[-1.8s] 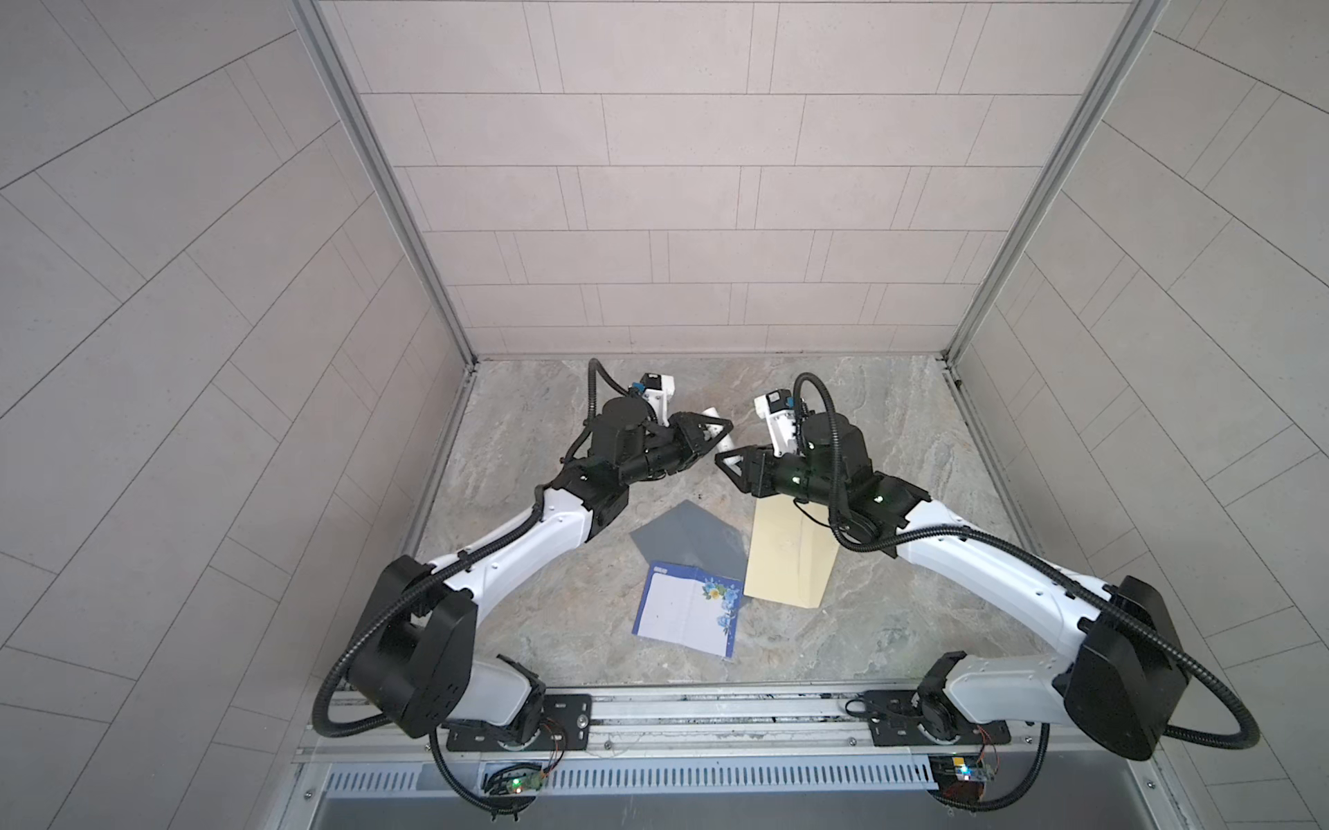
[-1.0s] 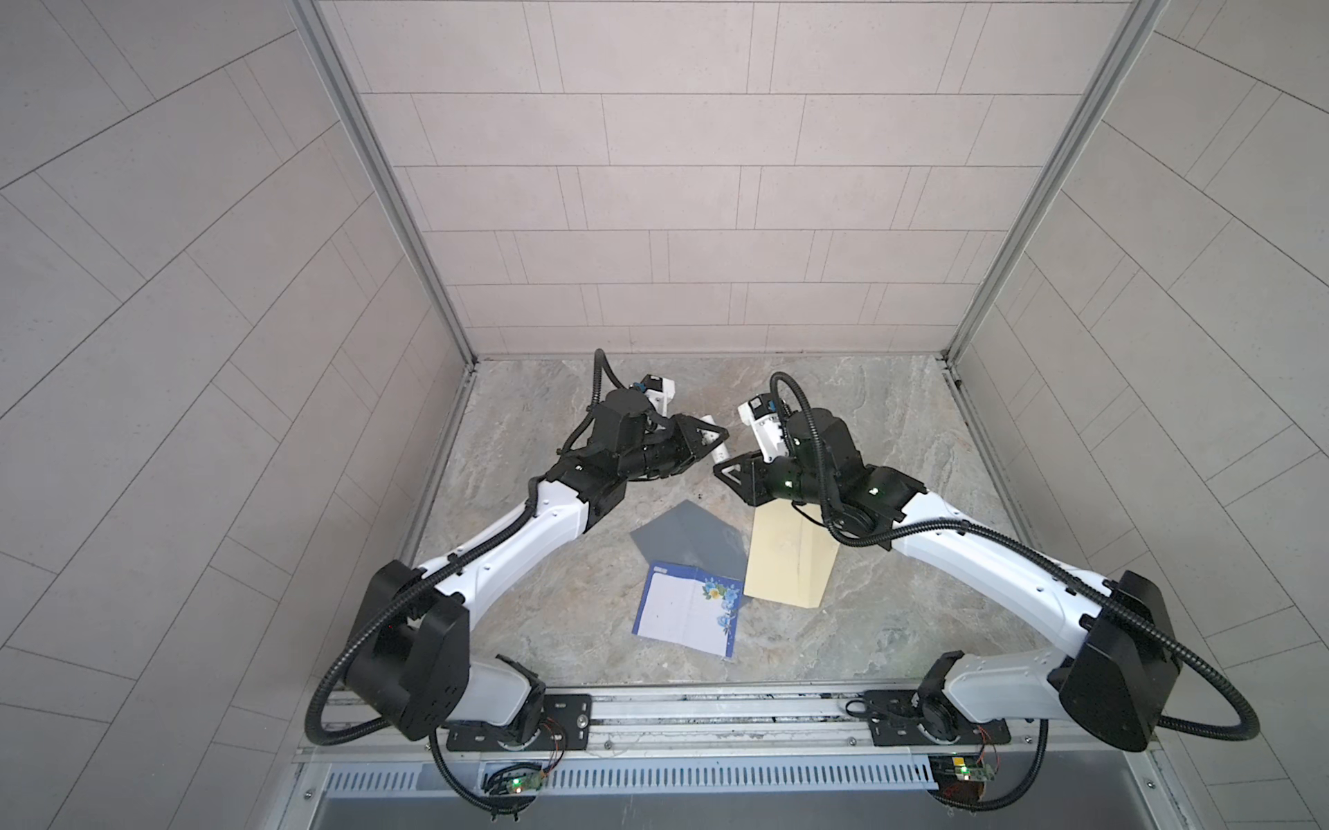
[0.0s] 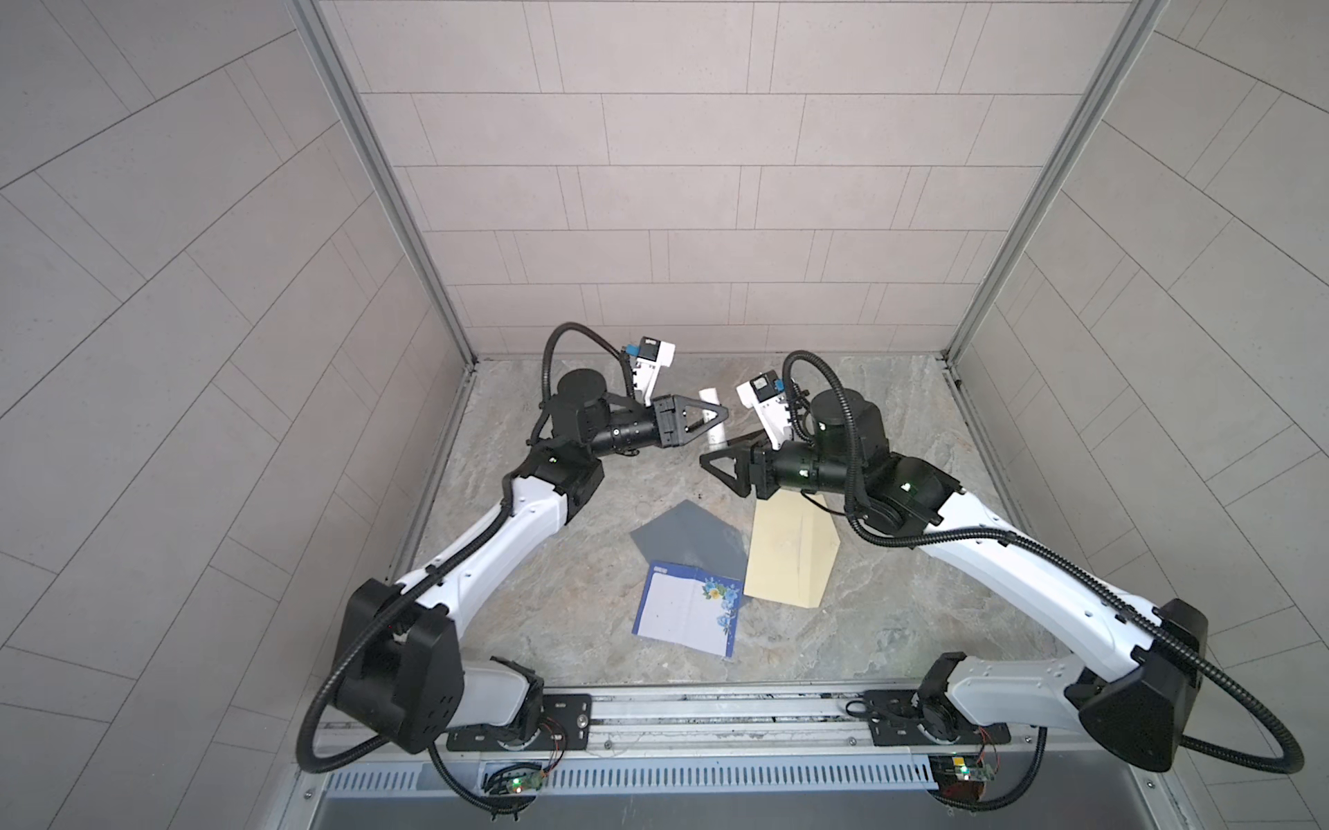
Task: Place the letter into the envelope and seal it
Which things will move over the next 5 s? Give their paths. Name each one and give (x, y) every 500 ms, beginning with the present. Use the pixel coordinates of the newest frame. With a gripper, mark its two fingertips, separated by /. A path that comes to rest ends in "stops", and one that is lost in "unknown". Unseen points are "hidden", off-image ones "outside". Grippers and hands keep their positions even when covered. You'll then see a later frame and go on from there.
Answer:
white glue stick: (712, 419) (703, 426) (694, 433) (691, 436) (692, 435) (698, 439) (702, 444) (692, 435) (693, 431) (698, 435) (710, 449)
left gripper: (731, 411)/(725, 419) (718, 419)/(712, 427) (706, 427)/(700, 435) (703, 429)/(696, 437) (706, 427)/(700, 435) (715, 432)/(708, 440) (719, 438)/(713, 445) (710, 425)/(704, 433) (710, 422)/(704, 431) (715, 428)/(709, 436) (726, 445)/(720, 451)
right gripper: (700, 459)/(721, 446) (694, 459)/(711, 452) (687, 460)/(701, 459) (687, 463)/(697, 462) (688, 467)/(697, 466) (694, 474)/(702, 475) (698, 479)/(710, 472) (696, 461)/(715, 445) (693, 461)/(707, 452) (695, 468)/(704, 465) (702, 488)/(711, 486)

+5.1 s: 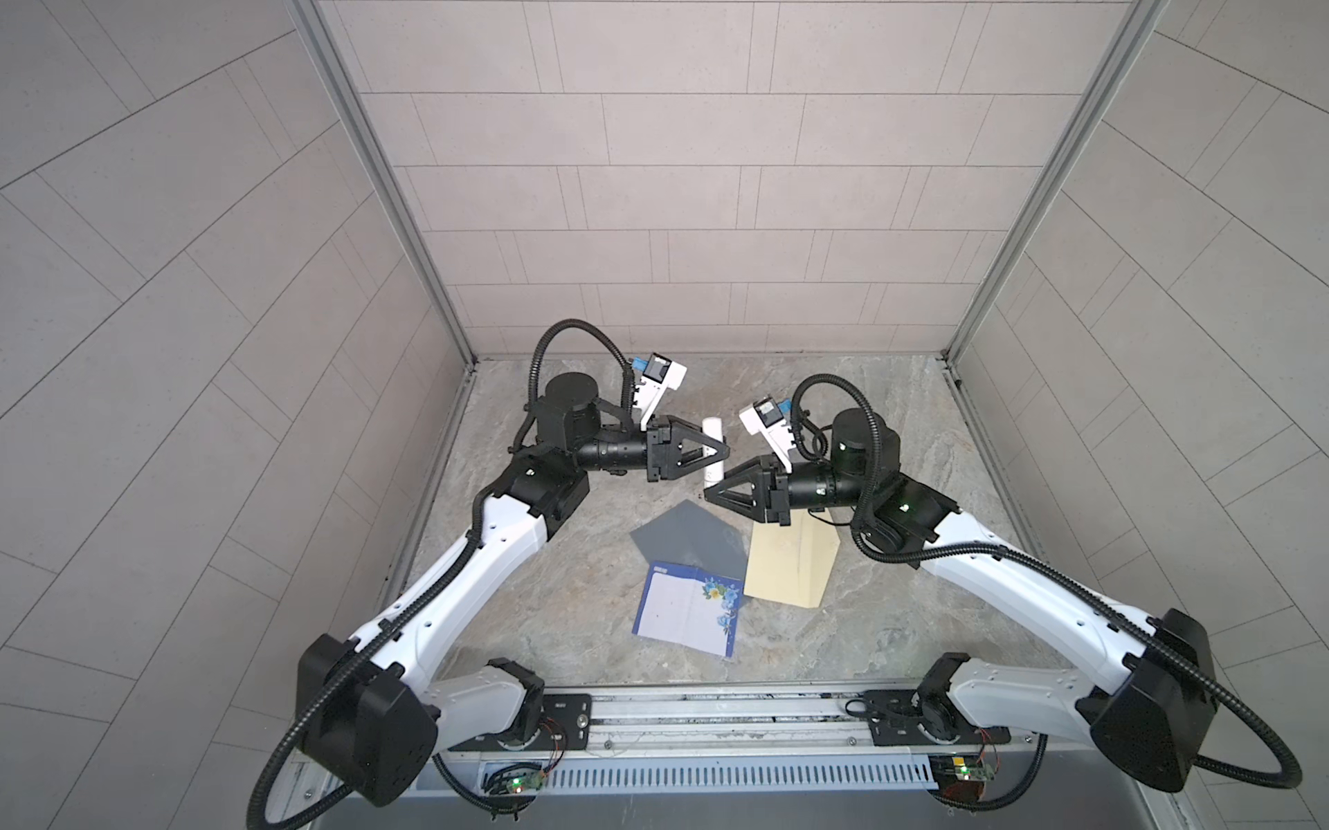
white glue stick: (712, 452) (696, 436) (696, 434) (697, 435) (704, 445) (705, 444) (700, 432) (696, 421) (714, 449) (708, 444) (695, 417)
left gripper: (729, 448)/(723, 454) (712, 427)/(706, 434) (714, 425)/(708, 434) (713, 429)/(707, 436) (722, 440)/(716, 447) (724, 439)/(718, 446) (719, 428)/(713, 436) (714, 417)/(708, 425) (731, 448)/(724, 455) (723, 440)/(716, 447) (704, 405)/(697, 415)
right gripper: (704, 492)/(712, 490) (704, 467)/(729, 446) (691, 463)/(708, 452) (689, 459)/(699, 460) (689, 483)/(706, 467) (690, 487)/(711, 464) (692, 472)/(710, 456) (694, 456)/(708, 448) (706, 488)/(717, 482) (736, 473)/(754, 464) (751, 434)/(770, 430)

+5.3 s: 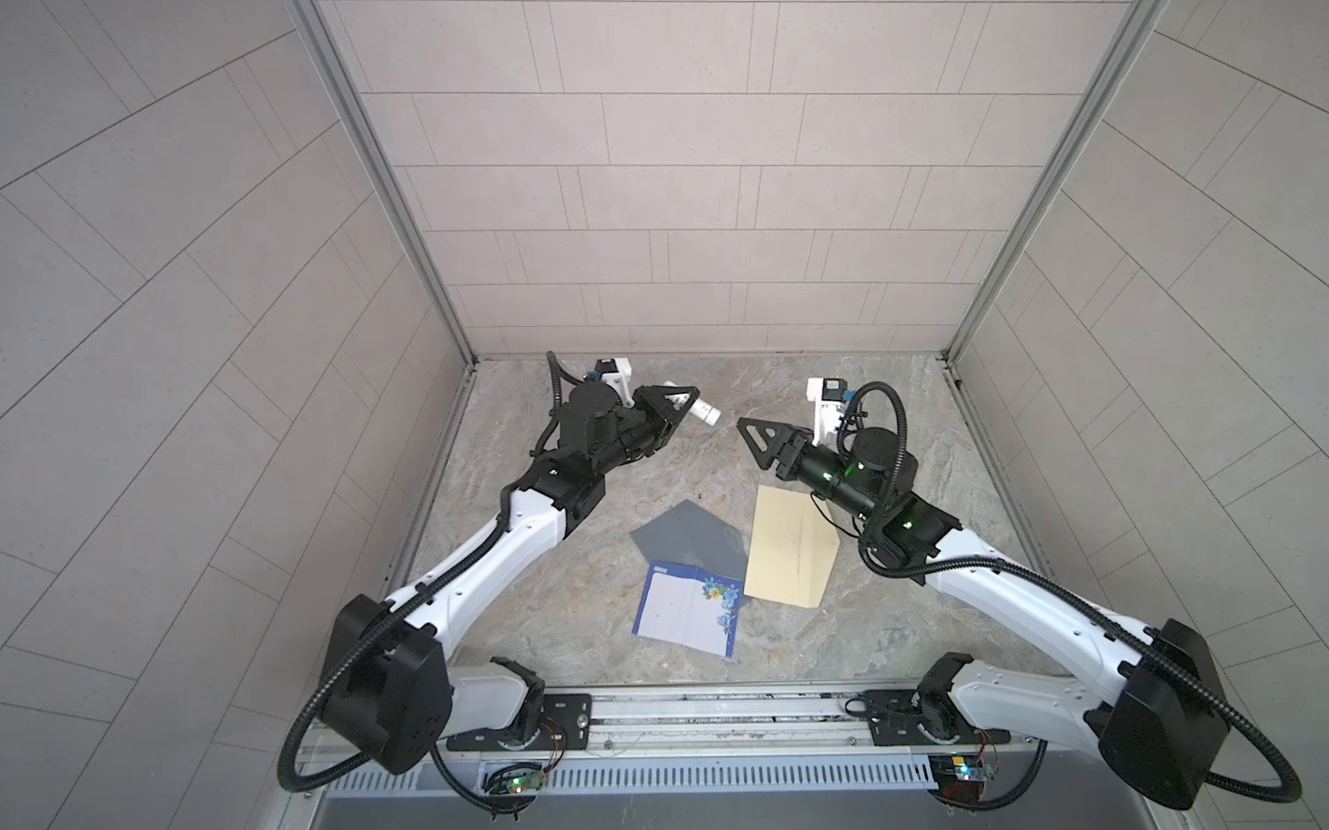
white glue stick: (694, 405) (696, 394) (700, 396) (702, 396) (704, 396) (756, 417) hidden hidden hidden hidden hidden
left gripper: (698, 390)/(689, 403) (702, 380)/(694, 394) (706, 380)/(696, 394) (704, 380)/(696, 394) (706, 376)/(696, 400) (712, 420)/(696, 435) (738, 482)/(726, 474) (752, 511)/(742, 503) (764, 526)/(753, 518) (773, 528)/(763, 522) (766, 534)/(759, 530)
right gripper: (737, 421)/(748, 432) (718, 407)/(729, 417) (708, 392)/(714, 407) (704, 392)/(710, 403) (704, 390)/(710, 403) (759, 432)/(765, 442) (784, 522)/(791, 530) (774, 533)/(782, 539) stops

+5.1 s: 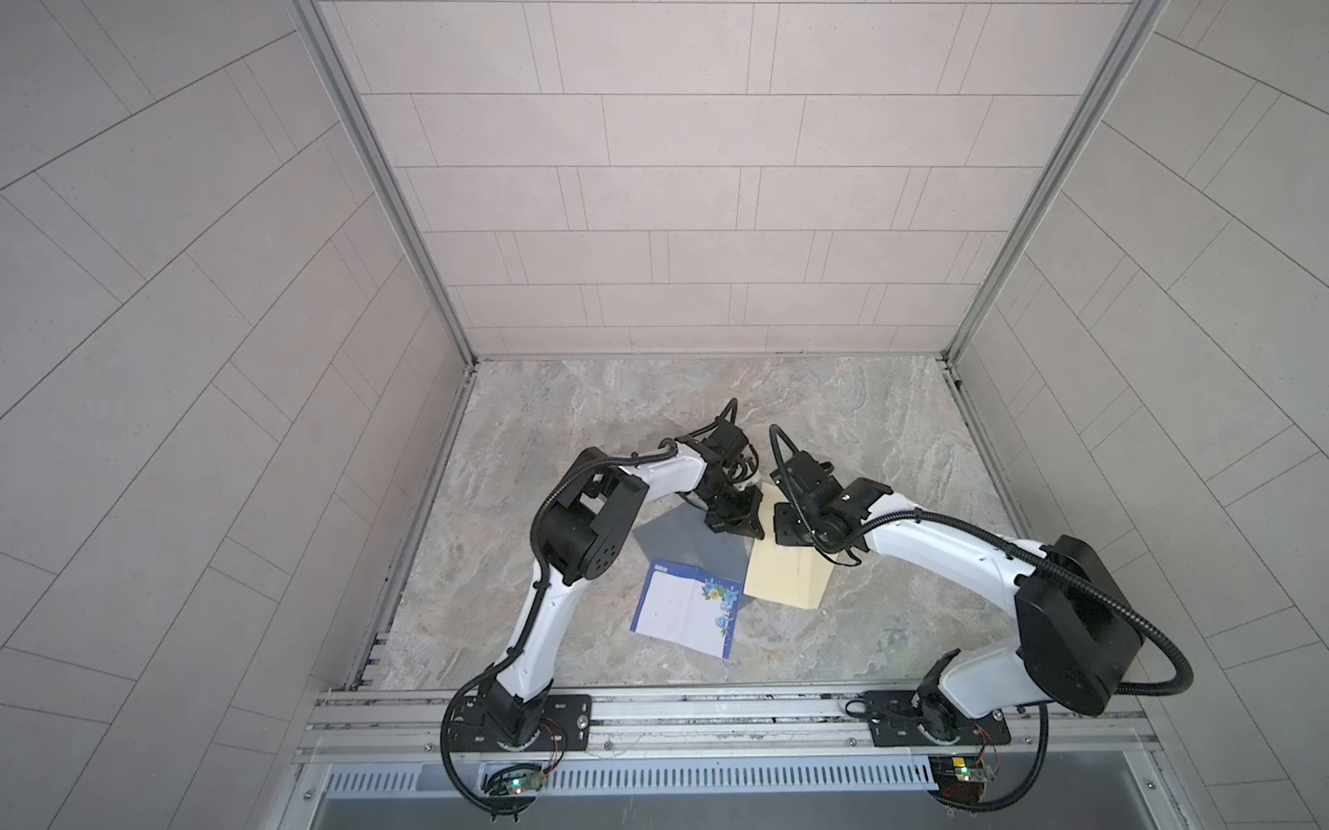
right gripper: (777, 537)/(785, 544) (779, 536)/(787, 542) (784, 532)/(792, 538) (793, 522)/(801, 528) (783, 526)/(791, 533) (780, 529)/(789, 535) (790, 529)/(798, 535) (794, 531)/(803, 537) (780, 541)/(788, 547) (775, 534)/(783, 540) (806, 524)/(813, 520)

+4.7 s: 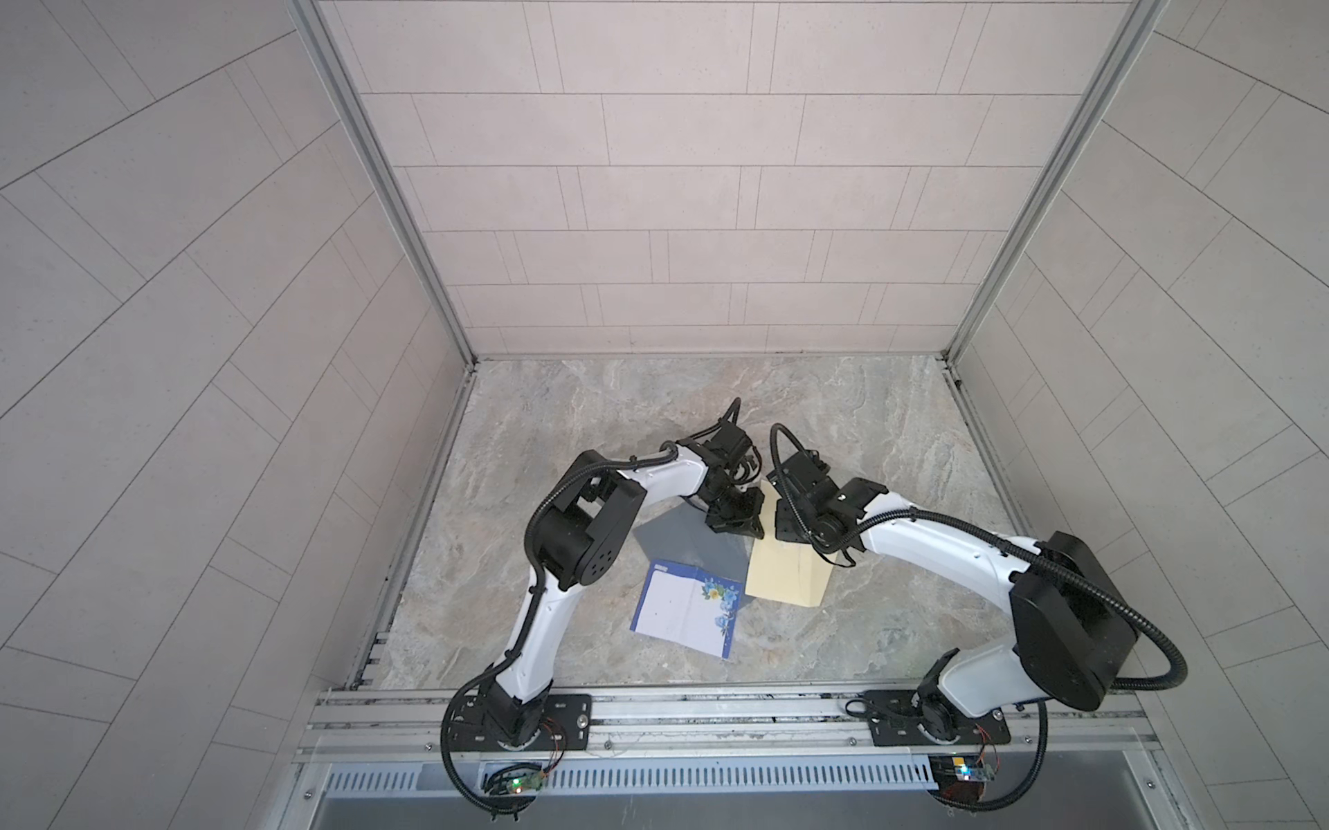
white glue stick: hidden (853, 498) (857, 513) (859, 538) (848, 564) (833, 567) (820, 564) stops
right gripper: (777, 535)/(785, 542) (826, 516)/(831, 506) (850, 523)/(855, 506) (854, 550)/(860, 532) (850, 572)/(853, 552) (827, 559)/(831, 542) (801, 542)/(806, 530) (779, 545)/(781, 533) stops

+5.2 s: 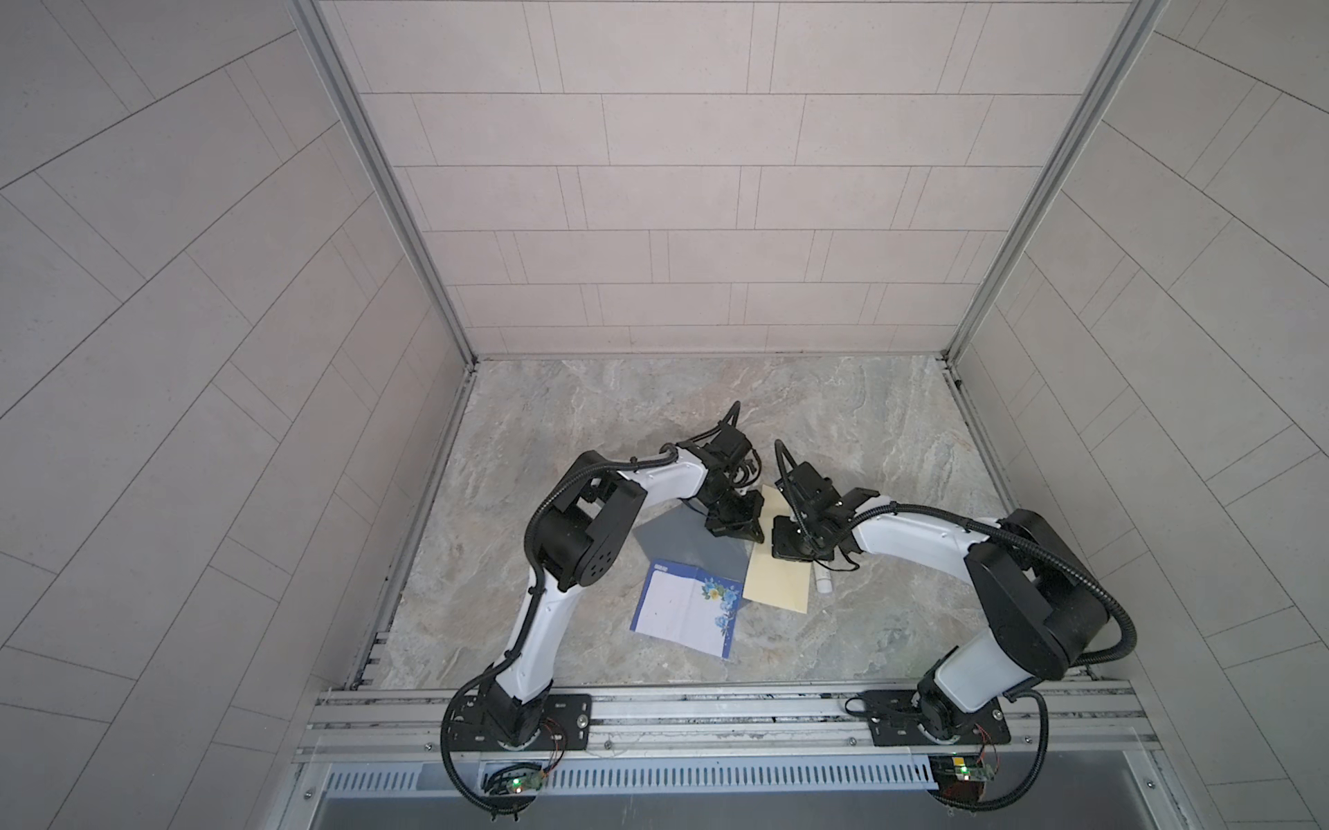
cream envelope: (783, 548) (783, 548) (781, 546) (775, 526) (769, 474) (764, 457) stops
left gripper: (764, 539)/(758, 535) (764, 539)/(758, 535) (763, 538)/(757, 534) (759, 518)/(753, 514) (755, 468)/(749, 464) (746, 444)/(736, 429) (698, 488)/(691, 462) (643, 581)/(647, 554) (653, 587)/(657, 565) (667, 587)/(671, 570) (679, 587)/(683, 575)
right gripper: (773, 554)/(775, 542) (777, 557)/(779, 545) (770, 558)/(772, 546) (775, 550)/(777, 538) (802, 539)/(804, 526) (782, 539)/(786, 529) (729, 567)/(738, 558) (709, 603)/(718, 595) (699, 602)/(707, 593) (689, 597)/(698, 589) (681, 593)/(689, 585)

